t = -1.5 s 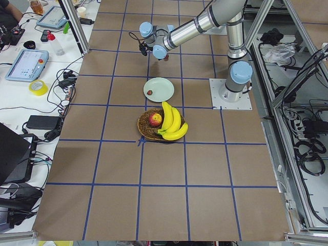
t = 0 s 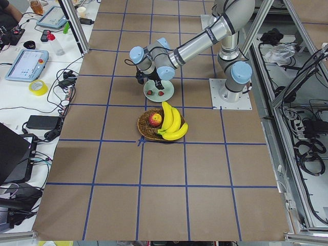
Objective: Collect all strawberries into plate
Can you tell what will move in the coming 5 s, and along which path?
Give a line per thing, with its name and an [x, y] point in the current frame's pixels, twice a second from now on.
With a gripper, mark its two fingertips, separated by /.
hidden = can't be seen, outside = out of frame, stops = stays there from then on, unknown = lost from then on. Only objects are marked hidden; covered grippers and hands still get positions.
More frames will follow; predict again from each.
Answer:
red strawberry: hidden hidden [166, 56] hidden hidden hidden [155, 67] [153, 75] [150, 83] [148, 89] [148, 89]
robot's left gripper: [163, 89]/[161, 81] [159, 75]/[156, 64] [162, 60]/[159, 50] [167, 60]/[163, 51] [167, 59]/[165, 54] [161, 56]/[159, 53] [156, 70]/[155, 66] [161, 83]/[160, 79] [157, 84]/[156, 75] [150, 72]/[149, 61] [154, 58]/[153, 47]

